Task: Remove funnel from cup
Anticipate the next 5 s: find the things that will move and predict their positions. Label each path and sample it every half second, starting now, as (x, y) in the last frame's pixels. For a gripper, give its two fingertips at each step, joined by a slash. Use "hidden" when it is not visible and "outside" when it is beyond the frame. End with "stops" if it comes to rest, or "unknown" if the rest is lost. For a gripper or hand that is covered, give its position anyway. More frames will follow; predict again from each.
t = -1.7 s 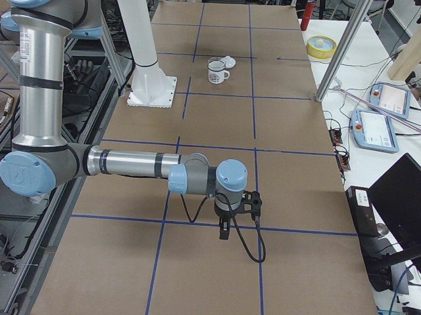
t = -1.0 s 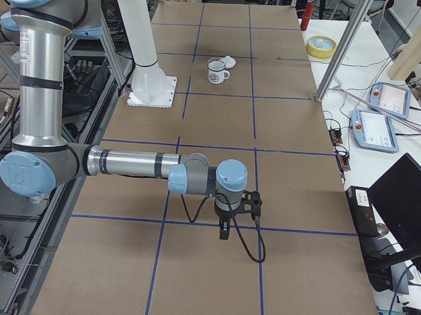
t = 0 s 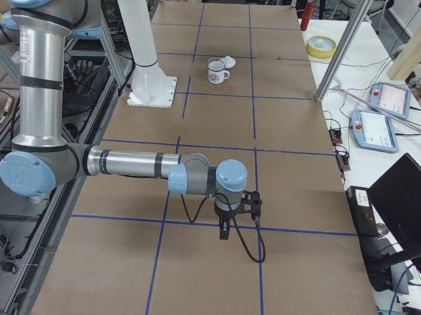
robot's left gripper: (254, 5)/(251, 10) (242, 25)/(239, 30) (229, 43)/(226, 50) (224, 50)/(221, 57) (220, 53)/(217, 60) (216, 61)/(214, 69) (214, 62)/(212, 71) (214, 64)/(212, 73) (215, 69)/(213, 76) (214, 69)/(213, 71) (213, 66)/(213, 66)

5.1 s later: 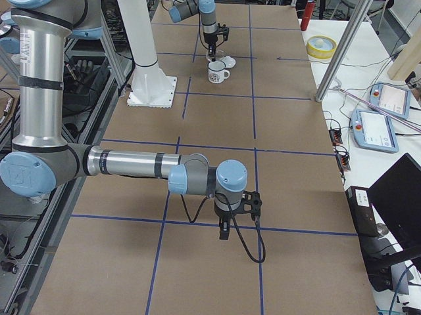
clear funnel: (215, 57) (231, 53) (247, 49) (261, 47) (264, 55) (266, 62) (264, 65) stops
robot's left gripper: (213, 63)/(213, 63) (227, 45)/(227, 45) (249, 41)/(249, 41) (272, 47)/(273, 47) (275, 49)/(275, 49) (267, 58)/(268, 58) (267, 61)/(267, 60) (266, 61)/(270, 58) (260, 58)/(268, 55) (245, 55)/(251, 57) (237, 53)/(240, 59)

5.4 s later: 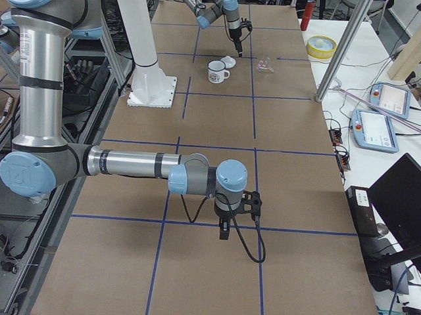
white lid: (228, 62) (228, 62) (228, 62) (228, 62) (228, 61) (228, 59) (227, 57) (225, 48) (223, 47) (221, 54) (219, 61)
robot's left gripper: (235, 52)/(237, 58) (232, 52)/(234, 59) (229, 56)/(231, 62) (227, 58)/(228, 64) (227, 59)/(227, 63) (227, 59)/(227, 62) (226, 52)/(227, 55) (225, 40)/(226, 43) (220, 44)/(221, 47) (219, 53)/(220, 57) (218, 57)/(220, 60)

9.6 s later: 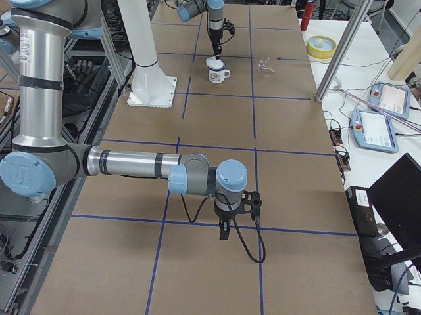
robot's left gripper: (215, 59)/(216, 61) (215, 59)/(216, 62) (215, 59)/(217, 62) (216, 58)/(217, 61) (216, 59)/(217, 62) (217, 55)/(220, 62) (218, 53)/(222, 61) (219, 54)/(224, 61) (222, 62)/(227, 68) (220, 66)/(225, 72) (218, 68)/(223, 74)

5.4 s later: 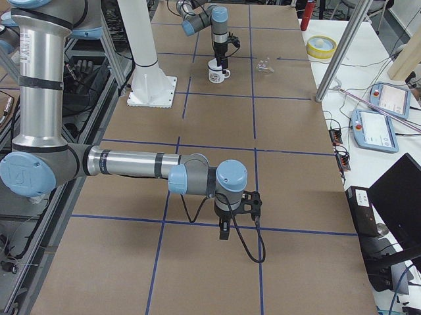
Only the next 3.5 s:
robot's left gripper: (218, 69)/(223, 76) (218, 69)/(223, 76) (218, 65)/(223, 71) (234, 48)/(234, 54) (253, 29)/(253, 37) (254, 5)/(251, 12) outside/(242, 1) outside

